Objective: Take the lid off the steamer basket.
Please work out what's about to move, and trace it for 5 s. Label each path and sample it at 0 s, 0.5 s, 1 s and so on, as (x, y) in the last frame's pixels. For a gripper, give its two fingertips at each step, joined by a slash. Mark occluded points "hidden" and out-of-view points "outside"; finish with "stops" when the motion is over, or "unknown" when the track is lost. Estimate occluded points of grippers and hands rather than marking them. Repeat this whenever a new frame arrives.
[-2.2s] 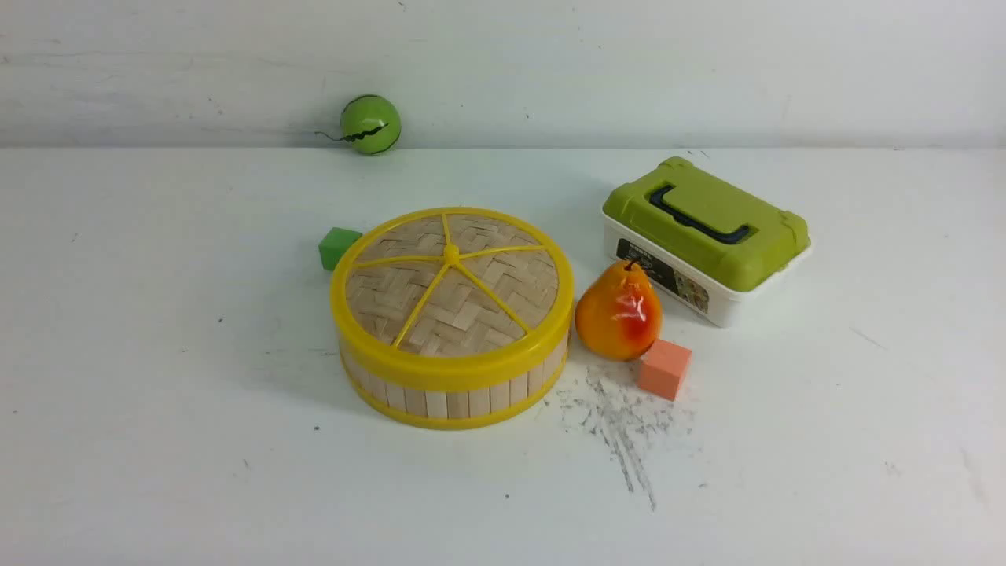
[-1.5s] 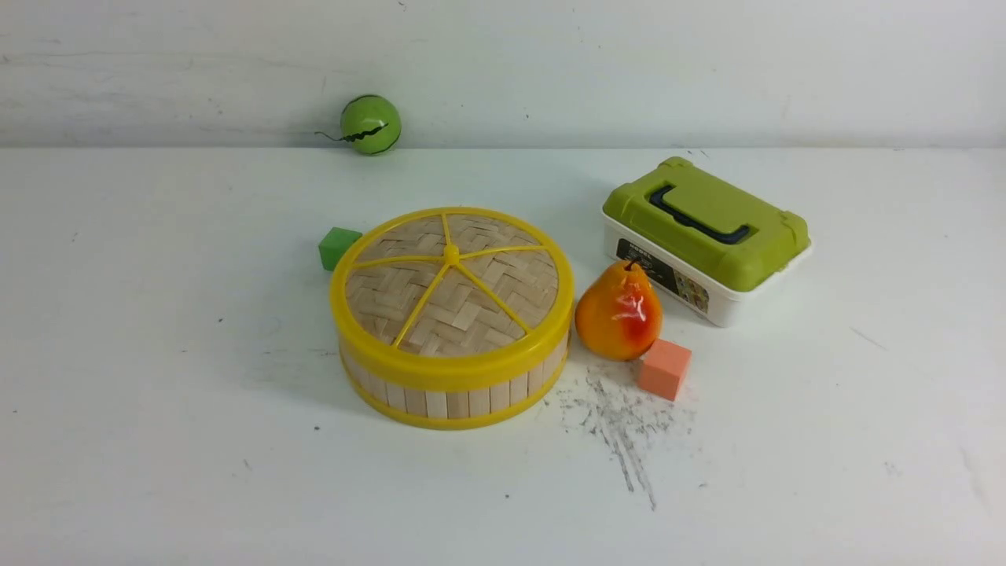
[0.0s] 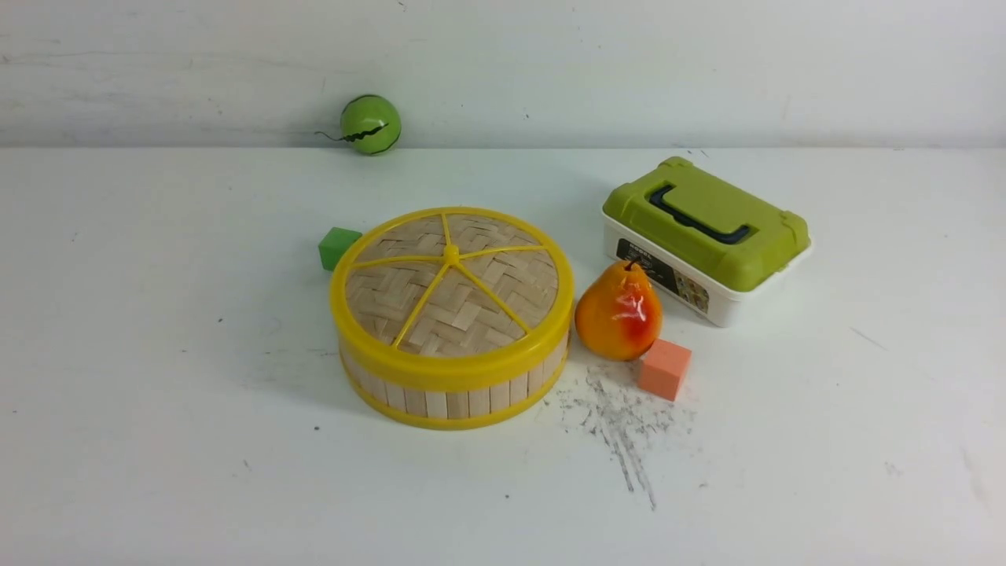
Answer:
woven steamer lid with yellow rim: (451, 292) (451, 292) (451, 292) (451, 292) (451, 292) (451, 292) (451, 292) (451, 292) (451, 292) (441, 249) (425, 177)
robot's left gripper: outside outside outside outside (255, 233)/(255, 233) (466, 208)/(466, 208) (432, 207)/(480, 220) (445, 216)/(489, 227) (439, 237)/(478, 245) (448, 249)/(461, 252) (447, 197)/(460, 199)

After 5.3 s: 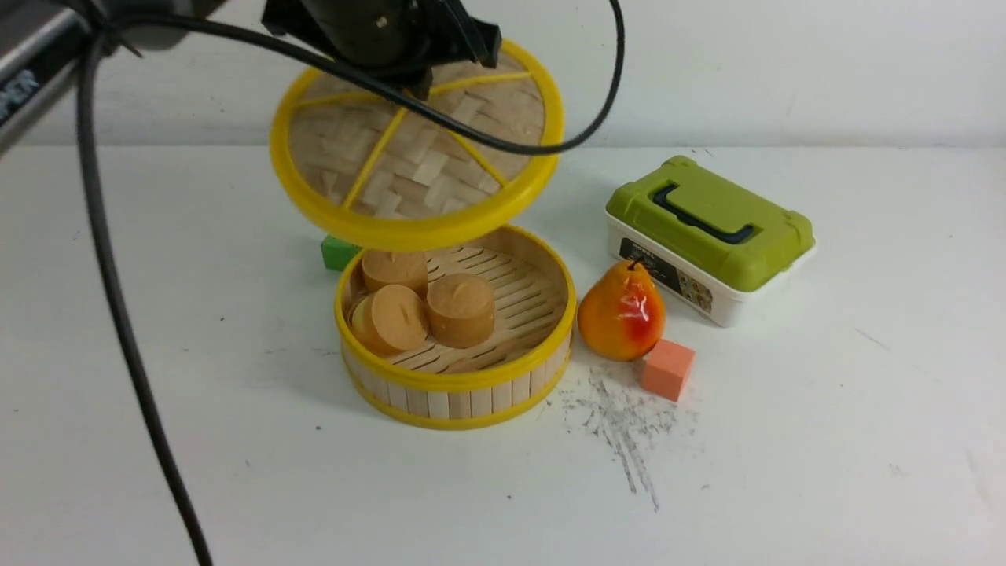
woven steamer lid with yellow rim: (417, 138) (181, 136) (147, 292) (165, 317) (186, 332) (206, 346) stops
robot's left gripper: (400, 78)/(415, 80) (174, 61)/(191, 64) (124, 247)/(139, 245) (175, 299)/(188, 296) (170, 304)/(208, 294) (98, 35)/(98, 35) outside outside outside outside outside

